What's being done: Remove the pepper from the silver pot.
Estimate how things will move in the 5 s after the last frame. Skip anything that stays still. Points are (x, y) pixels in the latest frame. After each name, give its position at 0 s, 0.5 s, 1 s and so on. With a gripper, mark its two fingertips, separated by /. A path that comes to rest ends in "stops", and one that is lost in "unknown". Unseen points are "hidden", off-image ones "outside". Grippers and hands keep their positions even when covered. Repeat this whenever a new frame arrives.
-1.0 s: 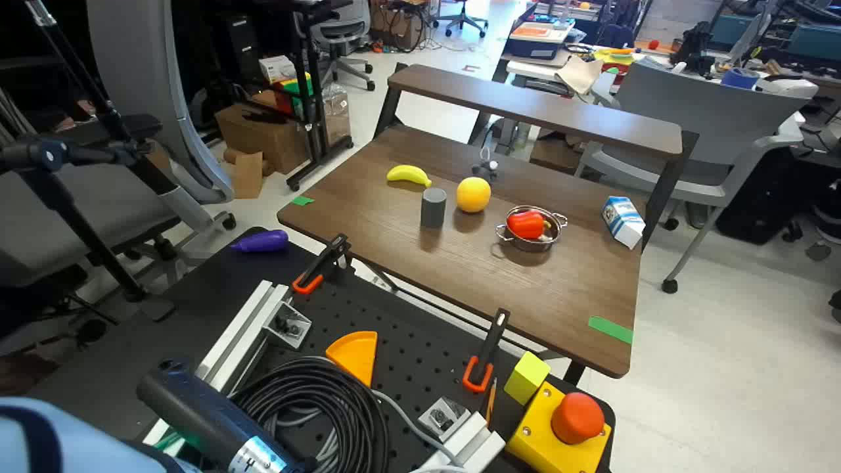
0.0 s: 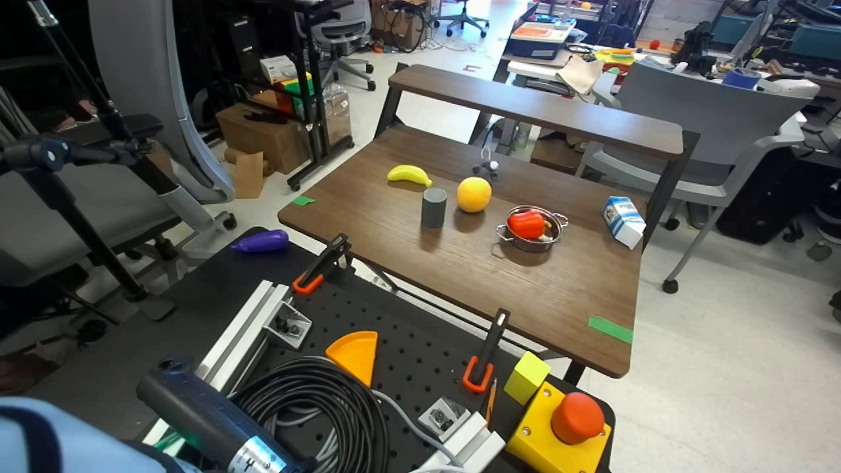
gripper: outside (498, 52)/(452, 14) (513, 119)/(493, 75) (527, 157)/(520, 115) (559, 184)/(560, 143) (546, 213)/(550, 178) (542, 229)/(542, 198) (540, 230)/(538, 202) (528, 230)/(525, 202) (534, 237)/(531, 209) (533, 242)/(530, 214)

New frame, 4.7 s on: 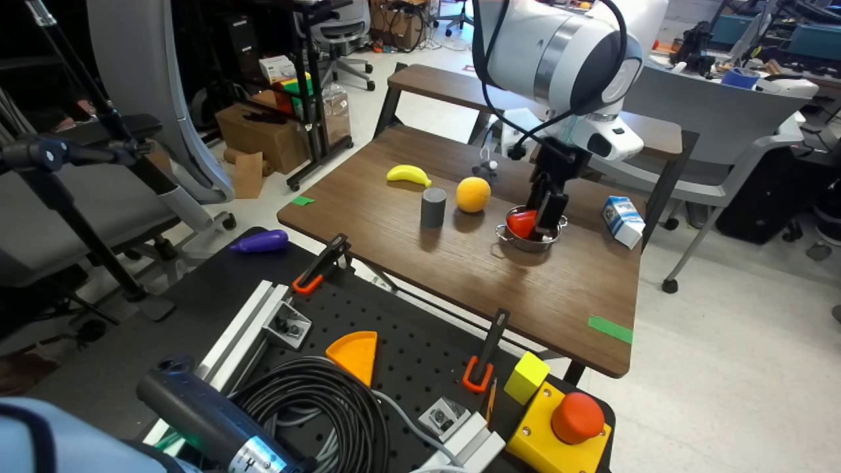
red bell pepper: (527, 225) (528, 222) (530, 220) (533, 209) (538, 192) (535, 193) (526, 202) (537, 223) (547, 231) stops
silver pot: (532, 229) (531, 221) (530, 214) (527, 203) (523, 183) (527, 178) stops
gripper: (534, 239)/(531, 212) (533, 240)/(530, 217) (533, 235)/(531, 220) (538, 224)/(535, 209) (548, 202)/(543, 186) (549, 200)/(543, 184) (532, 216)/(525, 202) (545, 238)/(541, 225) (555, 247)/(553, 235) (557, 243)/(554, 228) (558, 232)/(554, 214)

